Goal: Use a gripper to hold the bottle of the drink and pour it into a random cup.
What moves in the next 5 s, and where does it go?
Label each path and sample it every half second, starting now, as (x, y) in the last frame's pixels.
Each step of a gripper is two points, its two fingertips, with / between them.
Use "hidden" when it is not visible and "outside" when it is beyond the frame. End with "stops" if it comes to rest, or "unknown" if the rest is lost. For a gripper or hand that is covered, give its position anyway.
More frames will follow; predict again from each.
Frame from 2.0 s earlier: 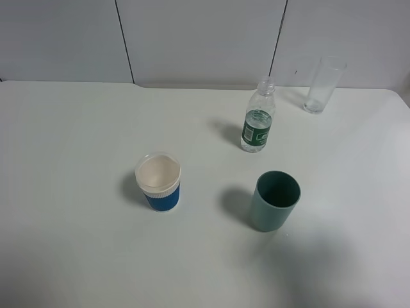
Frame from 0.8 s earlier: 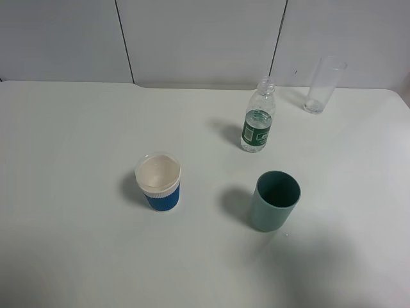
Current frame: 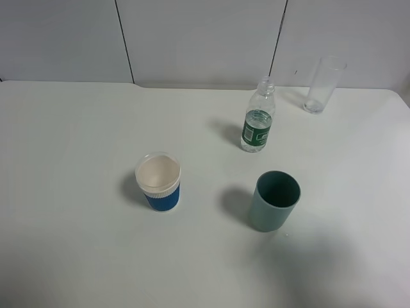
black robot gripper: outside outside outside (363, 139)/(379, 126) (329, 134)/(341, 122) (305, 134)/(321, 119) (287, 141)/(310, 123) (270, 147)/(300, 125) (259, 146)/(285, 122) (249, 141)/(272, 119) (246, 135)/(262, 116)

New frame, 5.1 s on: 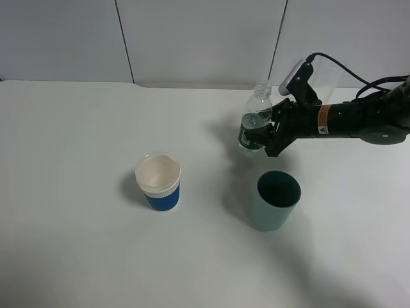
clear plastic bottle with green label: (255, 121) (255, 121) (256, 115) (246, 101) (217, 99) (199, 112) (189, 110) (182, 108) (178, 111) (174, 114) (173, 115)
black robot gripper: (245, 134)/(260, 116) (244, 132)/(259, 115) (244, 126)/(258, 110) (235, 115)/(248, 97) (211, 116)/(221, 96) (199, 128)/(207, 105) (193, 127)/(199, 102) (189, 122)/(191, 98) (187, 122)/(184, 98) (185, 122)/(177, 98) (184, 120)/(172, 97)

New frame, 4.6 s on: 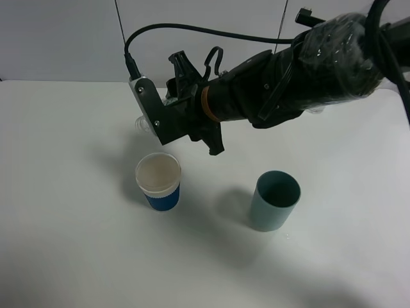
black robot gripper: (184, 122)/(175, 98) (184, 119)/(171, 97) (183, 117)/(167, 95) (183, 114)/(165, 95) (183, 114)/(165, 95) (184, 113)/(165, 95) (185, 112)/(165, 96) (185, 111)/(165, 95) stops

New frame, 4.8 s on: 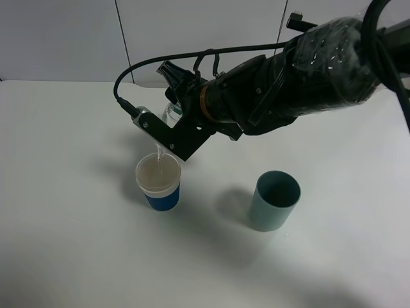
black robot gripper: (187, 109)/(167, 93) (187, 109)/(166, 93) (186, 108)/(165, 94) (186, 107)/(164, 94) (185, 107)/(162, 94) (185, 106)/(162, 94) (185, 106)/(161, 94) (185, 105)/(161, 94) (184, 104)/(160, 94) (183, 104)/(158, 94) (182, 102)/(156, 94)

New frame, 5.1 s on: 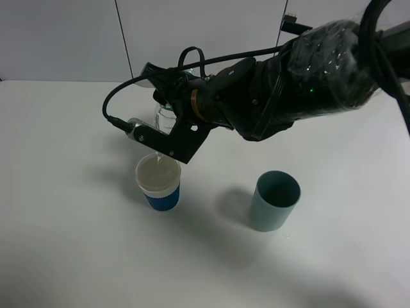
clear plastic bottle with green label: (169, 105) (169, 105) (167, 104) (165, 103) (156, 91) (158, 90) (161, 89) (161, 89) (160, 90) stops
black robot gripper: (182, 102)/(156, 94) (182, 102)/(156, 94) (180, 101)/(153, 94) (177, 100)/(149, 94) (169, 88)/(140, 84) (170, 86)/(141, 83) (173, 85)/(142, 84) (173, 84)/(142, 85) (172, 84)/(141, 87) (171, 83)/(140, 88) (170, 82)/(138, 89)

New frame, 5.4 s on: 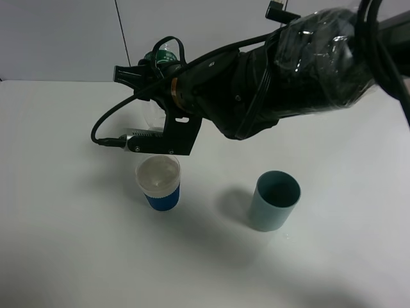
clear plastic bottle with green label: (158, 90) (155, 90) (154, 90) (159, 65) (204, 50) (229, 63) (253, 84) (271, 103) (275, 112) (277, 114) (277, 116)
black robot gripper: (170, 82)/(138, 90) (168, 81)/(135, 91) (167, 83)/(134, 88) (170, 87)/(163, 62) (190, 78)/(197, 51) (214, 91)/(219, 68) (240, 106)/(250, 88) (255, 116)/(272, 104) (259, 125)/(276, 113) (261, 128)/(278, 116) (260, 126)/(278, 117)

